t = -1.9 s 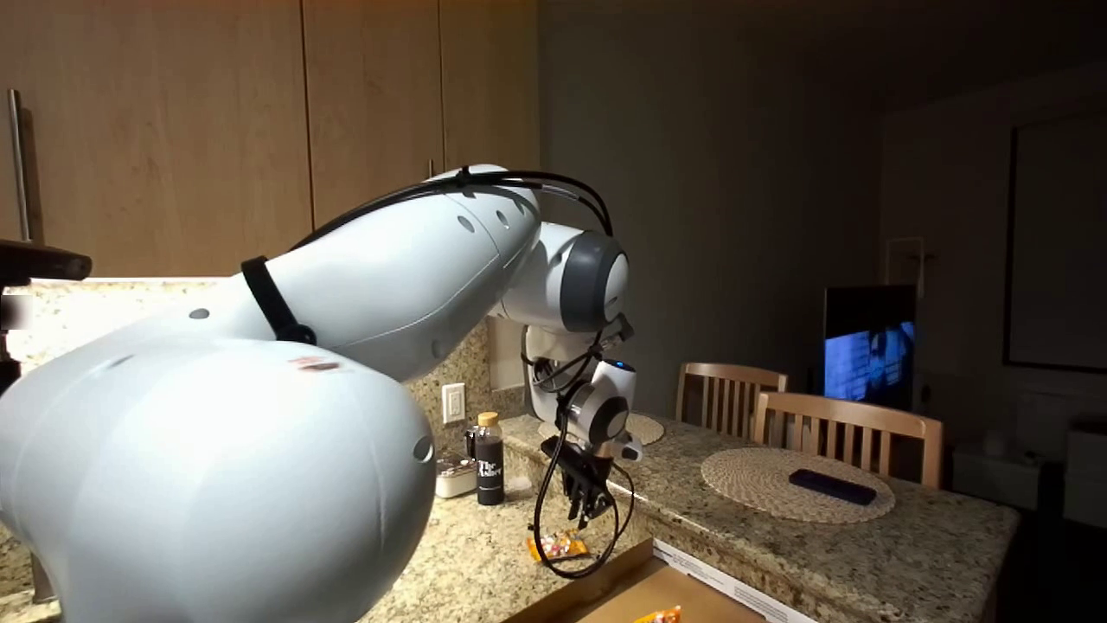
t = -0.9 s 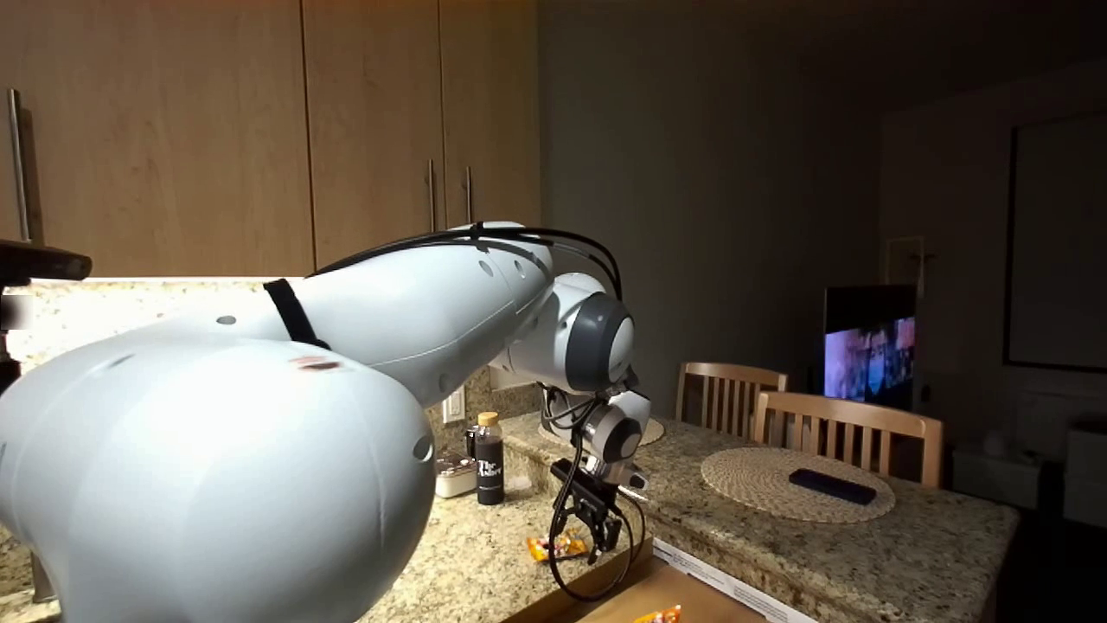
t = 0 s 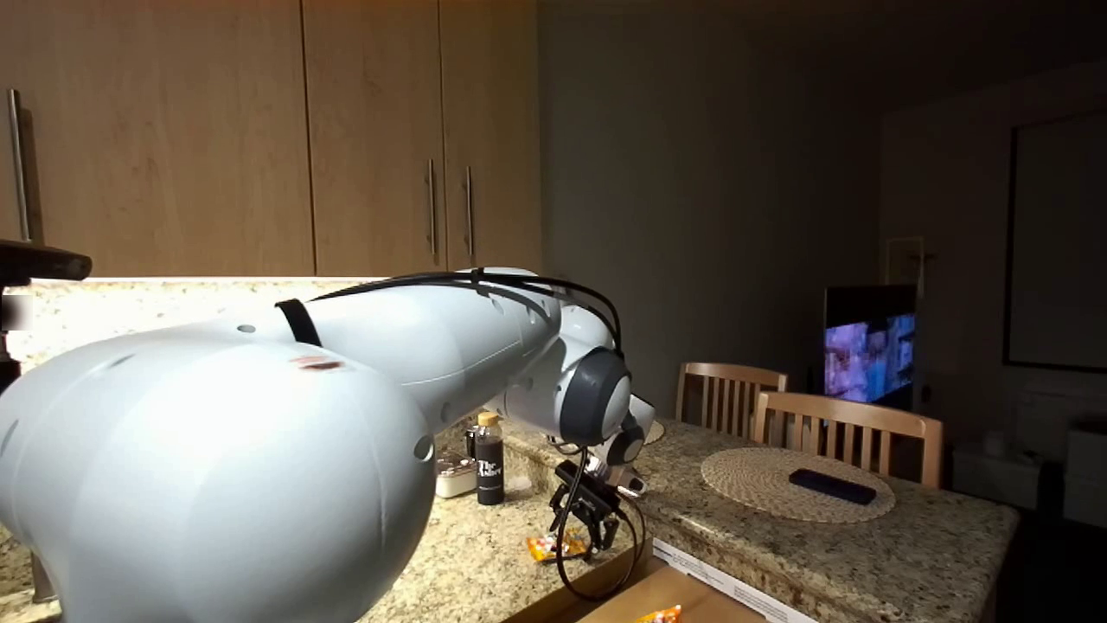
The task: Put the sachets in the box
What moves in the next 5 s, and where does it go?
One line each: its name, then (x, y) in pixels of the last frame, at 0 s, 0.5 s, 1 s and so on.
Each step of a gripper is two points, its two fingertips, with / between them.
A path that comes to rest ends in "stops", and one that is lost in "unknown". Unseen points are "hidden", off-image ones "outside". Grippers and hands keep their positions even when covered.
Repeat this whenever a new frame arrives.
orange snack sachet: (557, 547) (542, 545) (529, 543) (532, 546) (533, 547) (533, 547) (534, 547) (537, 549) (540, 548) (537, 543) (566, 530)
gripper: (585, 559)/(555, 533) (572, 554)/(556, 539) (562, 546)/(561, 545) (573, 539)/(571, 536) (565, 545)/(560, 539) (563, 542)/(543, 525) (570, 545)/(538, 528) (562, 554)/(528, 538) (552, 561)/(530, 551) (539, 556)/(535, 553) (563, 544)/(560, 542)

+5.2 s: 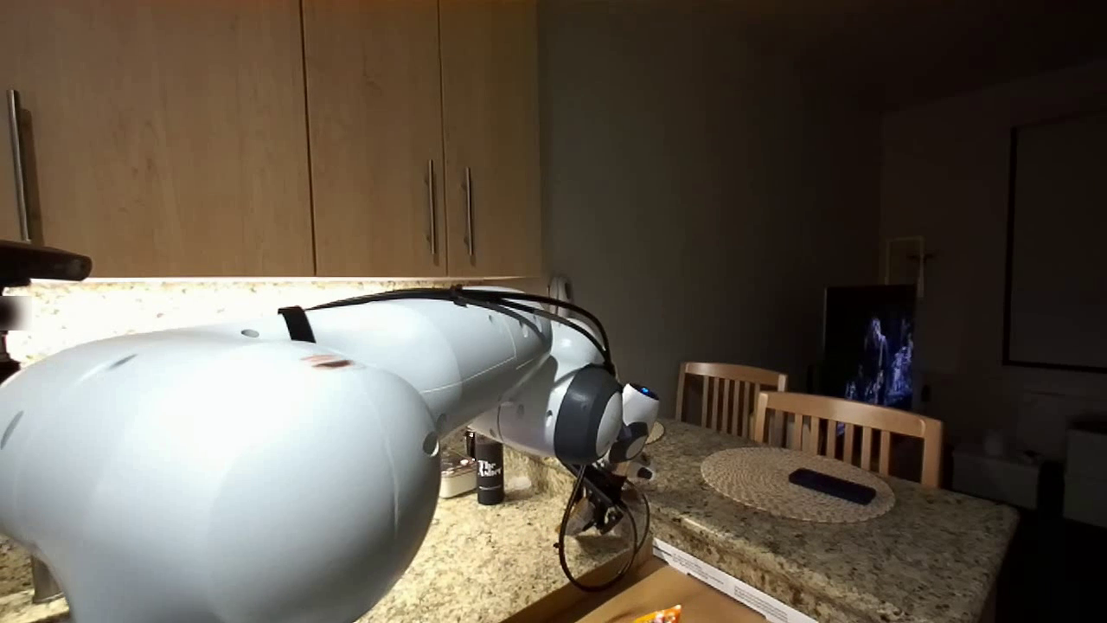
orange snack sachet: (585, 523) (585, 522) (585, 521) (585, 521) (588, 523) (631, 544) (668, 609) stops
gripper: (584, 534)/(581, 532) (596, 525)/(594, 522) (591, 527)/(589, 524) (597, 538)/(597, 534) (593, 541)/(594, 537) (635, 541)/(651, 529) (653, 513)/(689, 483) (604, 511)/(633, 470) (593, 573)/(609, 526) outside/(643, 606) outside

